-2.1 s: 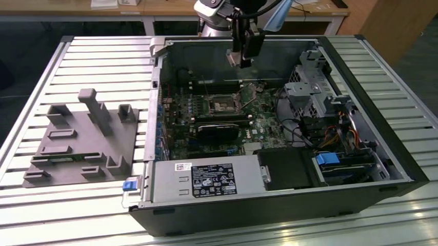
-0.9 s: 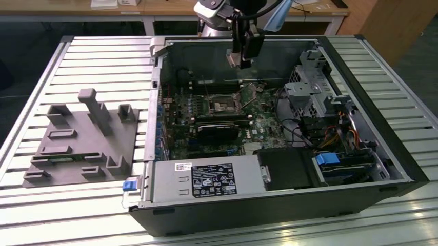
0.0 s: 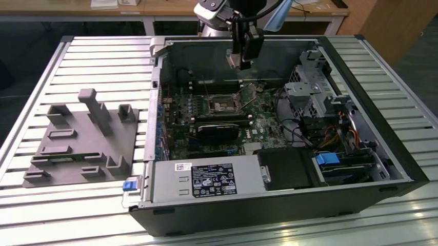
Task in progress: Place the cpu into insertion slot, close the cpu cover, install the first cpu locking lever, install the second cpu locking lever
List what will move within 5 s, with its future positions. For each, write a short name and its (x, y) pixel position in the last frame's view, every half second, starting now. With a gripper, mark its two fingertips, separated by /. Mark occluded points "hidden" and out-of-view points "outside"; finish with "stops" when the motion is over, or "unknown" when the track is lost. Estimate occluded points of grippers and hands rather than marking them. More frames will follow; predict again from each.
silver CPU chip: (239, 59) (239, 59) (239, 60) (238, 61) (238, 61) (237, 62) (237, 63) (237, 64) (237, 65) (237, 67) (236, 69)
gripper: (243, 78)/(237, 64) (243, 78)/(237, 65) (243, 78)/(237, 65) (242, 79)/(237, 65) (242, 79)/(237, 66) (240, 80)/(236, 67) (239, 81)/(236, 68) (239, 82)/(236, 68) (239, 82)/(236, 69) (239, 84)/(235, 70) (239, 87)/(235, 73)

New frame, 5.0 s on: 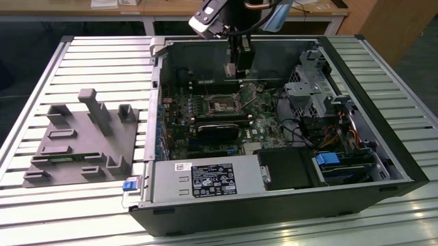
silver CPU chip: (236, 69) (236, 71) (235, 73) (235, 73) (235, 74) (235, 74) (235, 75) stops
gripper: (239, 87)/(235, 73) (238, 89)/(234, 75) (238, 90)/(234, 76) (238, 90)/(234, 77) (238, 91)/(234, 78) (238, 91)/(234, 78) (237, 92)/(234, 78) (237, 92)/(234, 79) stops

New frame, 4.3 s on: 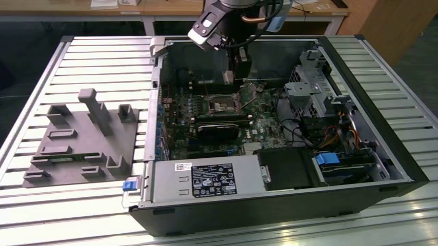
silver CPU chip: (234, 77) (234, 77) (233, 78) (233, 79) (232, 80) (232, 82) (232, 83) stops
gripper: (236, 94)/(233, 80) (236, 95)/(232, 82) (235, 96)/(232, 82) (235, 96)/(232, 83) (235, 97)/(232, 83) (235, 97)/(232, 84) (235, 97)/(232, 84) (234, 101)/(231, 88) stops

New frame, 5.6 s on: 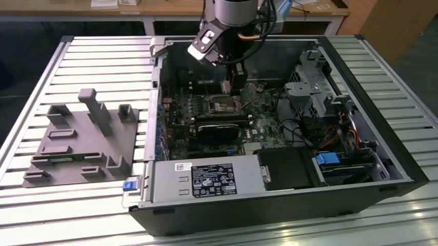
silver CPU chip: (231, 86) (231, 87) (231, 88) (230, 89) (229, 90) (228, 91) (228, 93) (227, 94) stops
gripper: (234, 103)/(230, 90) (234, 104)/(230, 90) (233, 104)/(230, 91) (232, 106)/(229, 92) (231, 107)/(228, 94) (229, 108)/(227, 95) (229, 110)/(226, 97) stops

